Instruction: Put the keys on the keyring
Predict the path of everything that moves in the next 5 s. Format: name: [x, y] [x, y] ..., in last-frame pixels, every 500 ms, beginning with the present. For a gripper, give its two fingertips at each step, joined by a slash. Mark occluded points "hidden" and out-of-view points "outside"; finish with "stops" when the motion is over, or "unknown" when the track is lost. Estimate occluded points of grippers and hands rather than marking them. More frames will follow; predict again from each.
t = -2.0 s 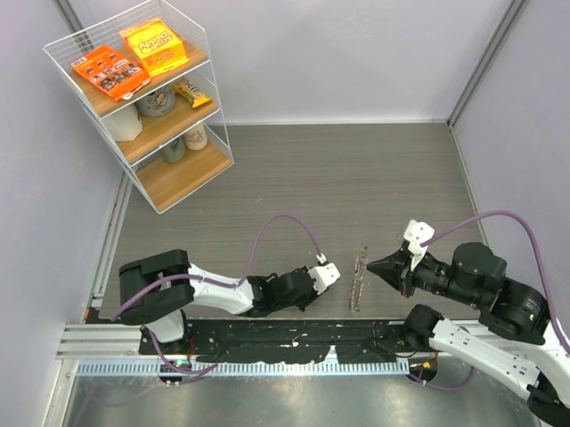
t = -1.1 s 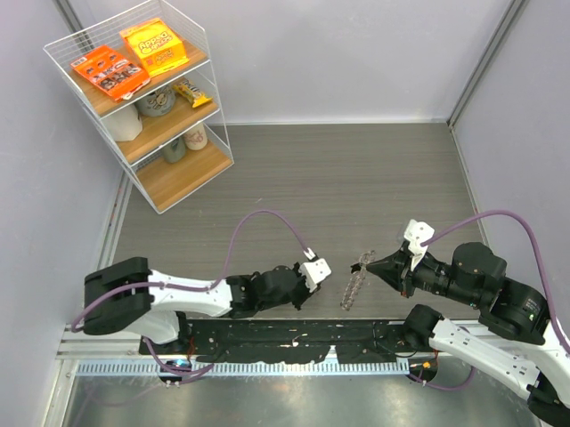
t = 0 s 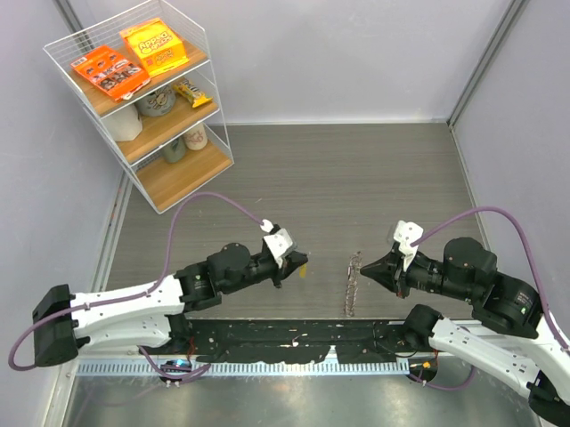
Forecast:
metal disc with keyrings: [353, 284] [348, 284] [337, 289] [332, 292] [332, 292] [336, 288] [333, 291] [327, 314] [325, 320] [322, 323] [319, 325]
key with yellow tag: [304, 268] [302, 265] [305, 269] [310, 283] [309, 293] [302, 293] [301, 291] [304, 299] [305, 306] [304, 310] [302, 313]
robot's left gripper: [309, 260]/[309, 260] [306, 260]/[306, 260] [306, 264]/[306, 264] [310, 274]/[310, 274] [310, 281]/[310, 281] [301, 285]/[301, 285] [303, 283]/[303, 283] [304, 291]/[304, 291] [307, 299]/[307, 299] [307, 303]/[307, 303] [308, 304]/[308, 304]
robot's right gripper: [360, 268]/[361, 268] [358, 268]/[358, 267] [345, 273]/[345, 273] [336, 276]/[336, 276] [340, 277]/[340, 276] [342, 273]/[342, 273] [337, 273]/[337, 273] [332, 297]/[331, 296] [327, 303]/[327, 303] [317, 302]/[317, 301] [314, 303]/[314, 303]

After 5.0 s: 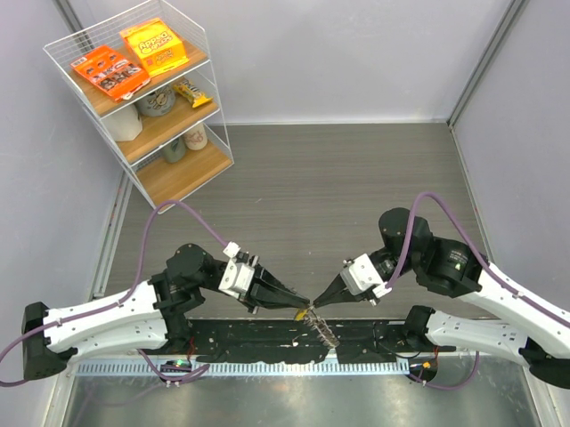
metal disc with keyrings: [319, 325] [315, 322] [315, 318] [315, 312] [314, 303] [313, 290] [314, 278] [322, 267] [320, 264] [318, 261] [317, 260]
key with yellow tag: [302, 313] [299, 312] [300, 313] [302, 313] [305, 305] [308, 286] [312, 269] [319, 261] [315, 250] stops
robot's left gripper: [308, 304]/[308, 304] [308, 305]/[308, 305] [308, 306]/[308, 306] [308, 306]/[308, 306] [310, 291]/[310, 293] [311, 280]/[311, 283] [310, 268]/[311, 278] [300, 250]/[303, 267] [302, 242]/[306, 260] [309, 238]/[313, 257] [311, 239]/[314, 256]
robot's right gripper: [314, 303]/[314, 303] [312, 302]/[311, 302] [314, 300]/[314, 299] [315, 294]/[315, 294] [314, 285]/[314, 285] [316, 274]/[316, 273] [317, 260]/[317, 260] [327, 248]/[328, 248] [325, 245]/[325, 244] [325, 241]/[326, 241] [321, 241]/[321, 240]

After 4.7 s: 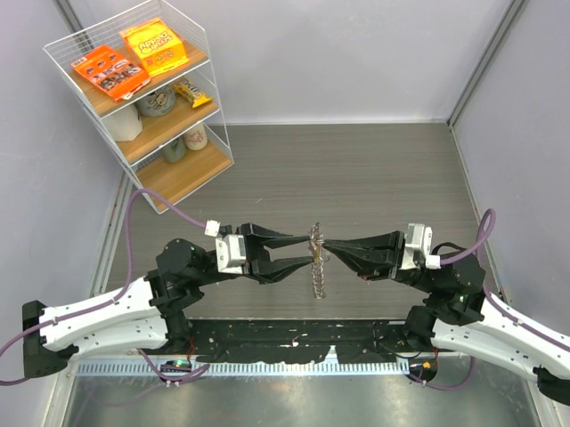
metal disc with keyrings: [317, 261] [316, 260] [317, 260] [317, 262] [311, 267] [307, 288] [305, 298] [303, 296] stops
key with yellow tag: [316, 253] [314, 250] [315, 249] [315, 250] [311, 257] hidden hidden hidden [302, 287] [301, 286] hidden
robot's left gripper: [309, 239]/[313, 257] [312, 240]/[315, 256] [314, 244]/[316, 251] [316, 245]/[316, 245] [315, 250]/[315, 250] [309, 269]/[309, 269] [304, 288]/[304, 288] [305, 287]/[305, 287] [306, 282]/[306, 282] stops
robot's right gripper: [323, 241]/[323, 240] [320, 242]/[321, 242] [319, 245]/[319, 244] [319, 244]/[319, 243] [319, 261]/[323, 240] [334, 272]/[341, 237] [330, 274]/[331, 252] [322, 284]/[321, 267] [312, 282]/[312, 268] [307, 283]/[307, 271] [305, 277]/[305, 275]

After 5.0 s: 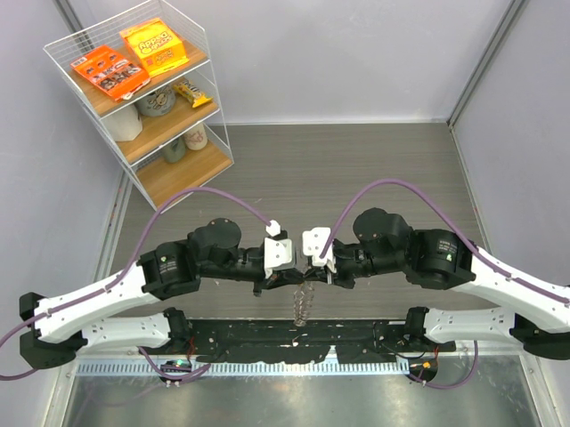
metal disc with keyrings: [305, 293] [302, 290] [305, 288] [310, 290] [310, 288] [312, 281] [305, 282] [302, 283] [309, 282] [317, 281] [324, 276]
robot's left gripper: [304, 278]/[304, 278] [298, 266]/[299, 277] [301, 264]/[302, 276] [303, 272]/[303, 275] [305, 275]/[305, 275] [305, 274]/[305, 274] [297, 264]/[297, 279] [302, 266]/[302, 284] [304, 274]/[304, 275] stops
robot's right gripper: [305, 277]/[305, 276] [306, 276]/[306, 276] [310, 275]/[310, 274] [309, 275]/[309, 274] [311, 274]/[311, 274] [313, 266]/[313, 266] [311, 266]/[311, 265] [308, 267]/[308, 267] [308, 270]/[308, 270] [310, 271]/[310, 271] [303, 267]/[303, 267]

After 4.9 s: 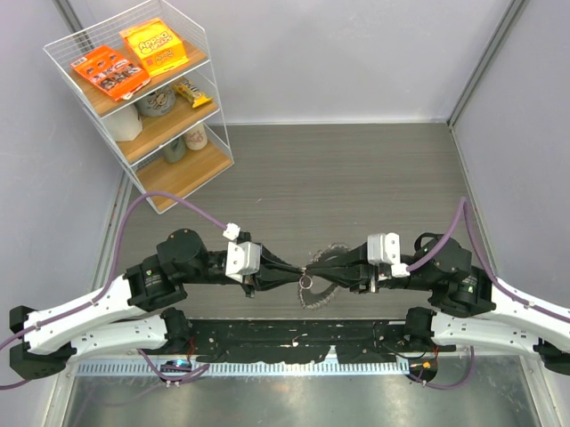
metal disc with keyrings: [325, 276] [315, 282] [309, 278] [300, 281] [296, 281] [297, 278] [303, 279] [302, 283] [302, 290] stops
key with yellow tag: hidden hidden hidden [299, 270] [297, 270] [298, 269] [301, 273] [299, 277] [299, 282] hidden hidden
robot's left gripper: [305, 273]/[305, 277] [303, 273]/[303, 277] [301, 269]/[302, 277] [292, 260]/[293, 277] [296, 256]/[298, 274] [299, 259]/[299, 270] [303, 264]/[303, 264] [302, 267]/[302, 267] [302, 276]/[302, 276] stops
robot's right gripper: [304, 268]/[304, 267] [300, 261]/[300, 261] [298, 260]/[298, 259] [304, 259]/[304, 258] [303, 263]/[303, 263] [303, 264]/[303, 264] [304, 265]/[304, 264] [309, 277]/[309, 262] [321, 273]/[322, 248] [312, 282]/[312, 260] [306, 280]/[306, 262]

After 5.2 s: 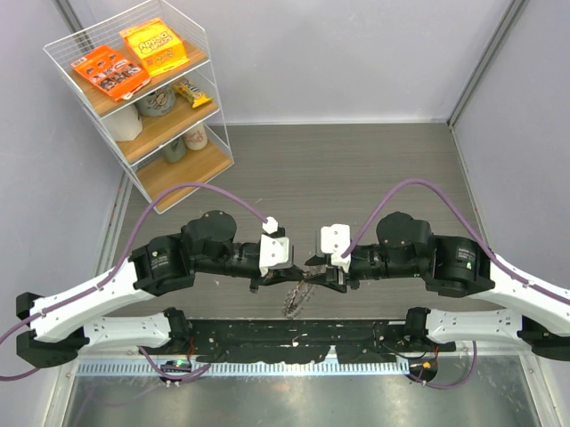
metal disc with keyrings: [302, 288] [302, 289] [307, 287] [312, 288] [308, 285] [308, 284] [309, 286] [310, 287] [303, 276] [294, 264] [280, 250]
robot's left gripper: [305, 276]/[305, 276] [304, 274]/[304, 274] [302, 268]/[303, 276] [302, 264]/[302, 276] [305, 269]/[305, 275] [307, 273]/[307, 273] [306, 273]/[306, 273] [307, 271]/[307, 271] [300, 261]/[301, 272] [268, 243]/[272, 256] [255, 242]/[261, 254]
robot's right gripper: [305, 279]/[305, 264] [303, 274]/[303, 271] [308, 272]/[308, 271] [309, 271]/[309, 271] [309, 270]/[309, 269] [309, 269]/[309, 268] [304, 269]/[304, 268] [301, 262]/[301, 261] [302, 255]/[302, 254] [298, 242]/[298, 242] [277, 228]/[277, 228]

